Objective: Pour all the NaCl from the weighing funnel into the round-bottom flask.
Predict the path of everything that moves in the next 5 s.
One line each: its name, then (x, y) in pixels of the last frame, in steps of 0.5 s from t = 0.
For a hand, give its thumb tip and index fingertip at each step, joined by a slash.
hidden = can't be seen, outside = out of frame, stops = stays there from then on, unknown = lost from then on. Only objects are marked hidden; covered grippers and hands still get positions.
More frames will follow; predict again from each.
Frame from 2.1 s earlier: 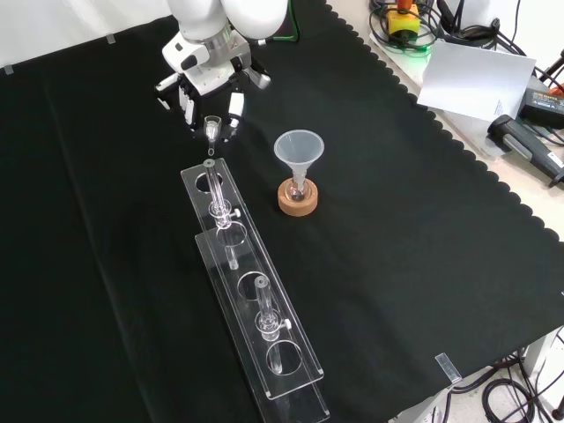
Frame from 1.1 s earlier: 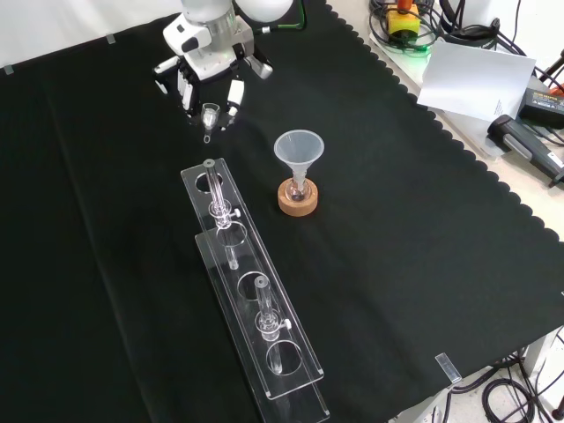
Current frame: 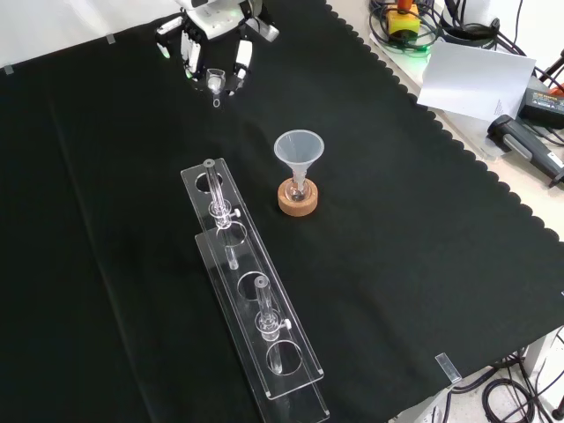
glass weighing funnel: (216, 84) (224, 77) (253, 82) (282, 90) (283, 88) (286, 88) (289, 92) stops
five-fingered robot hand: (230, 93)/(199, 87) (238, 85)/(207, 81) (267, 90)/(235, 86) (297, 97)/(265, 95) (297, 95)/(266, 93) (300, 95)/(270, 94) (304, 99)/(273, 99) (303, 100)/(273, 101) (301, 98)/(271, 100) stops

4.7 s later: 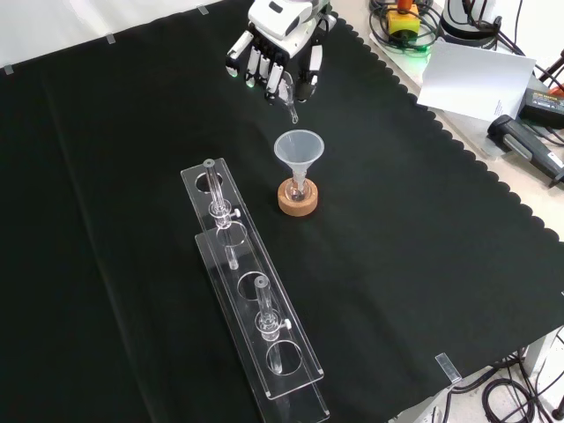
glass weighing funnel: (286, 93) (284, 93) (280, 94) (278, 93) (273, 95) (278, 100) (282, 102) (282, 101) (282, 99) (282, 94) (283, 90)
five-fingered robot hand: (300, 99)/(271, 102) (297, 98)/(268, 102) (294, 97)/(266, 104) (291, 96)/(264, 103) (286, 96)/(262, 103) (291, 99)/(268, 109) (295, 101)/(273, 113) (295, 99)/(273, 112) (294, 96)/(273, 110) (293, 91)/(275, 106) (293, 86)/(278, 102)

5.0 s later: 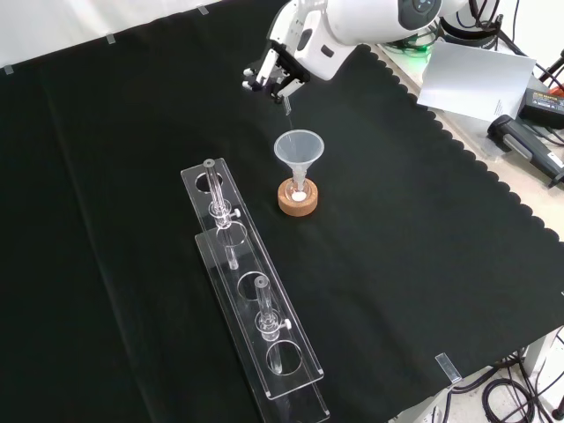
glass weighing funnel: (283, 90) (277, 88) (271, 86) (267, 85) (272, 88) (283, 91) (280, 88) (275, 85) (267, 81) (260, 78) (270, 82)
five-fingered robot hand: (293, 86)/(278, 102) (288, 84)/(272, 99) (283, 82)/(266, 97) (279, 82)/(261, 97) (285, 86)/(266, 98) (297, 90)/(275, 99) (293, 86)/(273, 98) (287, 82)/(269, 96) (279, 78)/(262, 93) (272, 74)/(256, 89) (281, 78)/(265, 93)

